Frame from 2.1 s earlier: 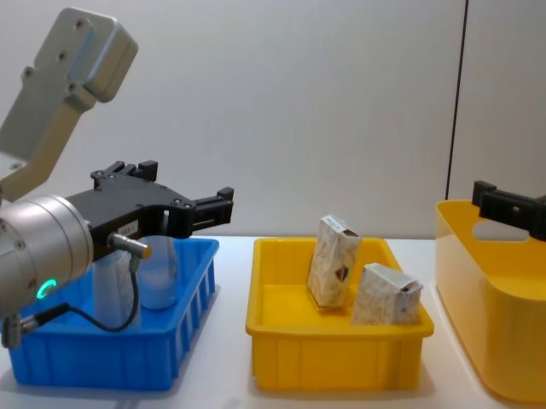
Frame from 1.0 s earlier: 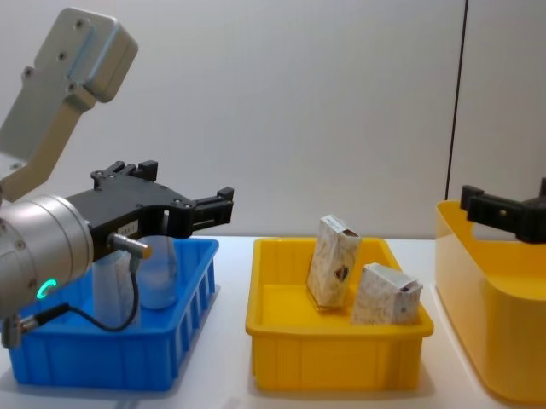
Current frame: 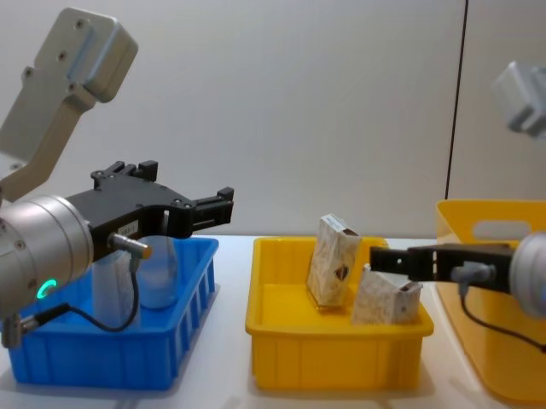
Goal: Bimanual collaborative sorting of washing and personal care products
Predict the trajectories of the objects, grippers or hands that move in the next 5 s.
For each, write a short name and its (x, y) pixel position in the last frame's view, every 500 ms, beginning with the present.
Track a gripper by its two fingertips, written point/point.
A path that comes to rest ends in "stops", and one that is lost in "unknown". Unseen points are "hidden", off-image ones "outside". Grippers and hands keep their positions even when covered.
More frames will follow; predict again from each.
white marbled carton: (385, 307) (385, 307) (385, 307) (383, 306) (381, 306) (386, 299) (399, 265) (405, 204) (447, 155) (515, 182) (524, 227)
shallow yellow tray: (337, 313) (337, 313) (337, 313) (337, 313) (337, 313) (337, 313) (352, 314) stops
right gripper: (375, 259)/(445, 255) (358, 273)/(423, 268) (350, 280)/(412, 272) (349, 289)/(406, 279) (362, 291)/(398, 283) (372, 280)/(398, 274) (376, 239)/(400, 231) (386, 179)/(407, 168) (430, 134)/(450, 120) (491, 154)/(514, 142) (497, 165)/(534, 157)

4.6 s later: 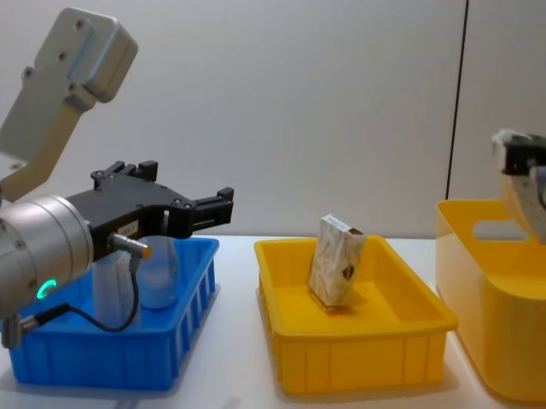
white marbled carton: (529, 187) (522, 237) (516, 287) (514, 297) stops
blue and white tube: (115, 270) (115, 270) (115, 270) (115, 270) (115, 270) (115, 270) (115, 270) (115, 270) (115, 270) (116, 267) (117, 259)
left gripper: (151, 173)/(228, 205) (151, 173)/(228, 205) (151, 173)/(228, 205) (134, 175)/(212, 205) (113, 181)/(193, 208) (96, 203)/(175, 224) (79, 225)/(157, 239) (69, 242)/(145, 252) (74, 251)/(143, 261) (89, 253)/(139, 261) (98, 249)/(137, 254)
right gripper: (503, 158)/(526, 147) (496, 167)/(535, 159) (489, 175)/(544, 172) (474, 164)/(544, 160) (460, 151)/(544, 145) (459, 150)/(543, 143) stops

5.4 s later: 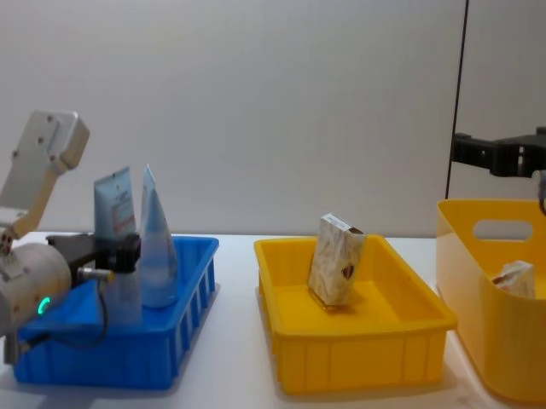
blue and white tube: (118, 253) (132, 203) (162, 161) (216, 133) (274, 116) (321, 111) (341, 110) (348, 108) stops
left gripper: (104, 245)/(135, 248) (119, 196)/(150, 199) (150, 155)/(181, 158) (204, 128)/(237, 130) (263, 111)/(296, 113) (312, 106)/(343, 108) (334, 104)/(364, 106) (341, 103)/(372, 105) (342, 103)/(374, 104) stops
right gripper: (456, 147)/(541, 140) (456, 147)/(541, 140) (456, 147)/(541, 140) (456, 147)/(541, 140) (449, 149)/(532, 140) (426, 153)/(504, 141) (389, 163)/(461, 147) (364, 178)/(430, 158) (347, 183)/(410, 161) (330, 188)/(390, 164) (325, 188)/(372, 169)

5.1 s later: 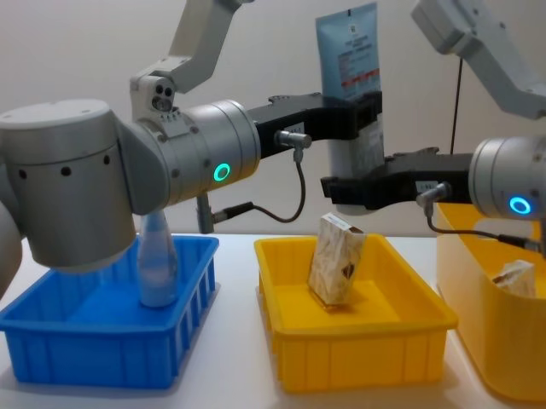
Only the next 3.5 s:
blue and white tube: (352, 109) (350, 106) (366, 95) (422, 89) (483, 95) hidden hidden hidden
left gripper: (344, 102)/(377, 104) (334, 101)/(392, 106) (326, 98)/(399, 108) stops
right gripper: (325, 187)/(369, 170) (324, 183)/(364, 167) (337, 170)/(379, 155) (388, 164)/(430, 151) (445, 164)/(488, 156) (501, 181)/(523, 175) (544, 199)/(544, 193) (544, 206)/(544, 199)

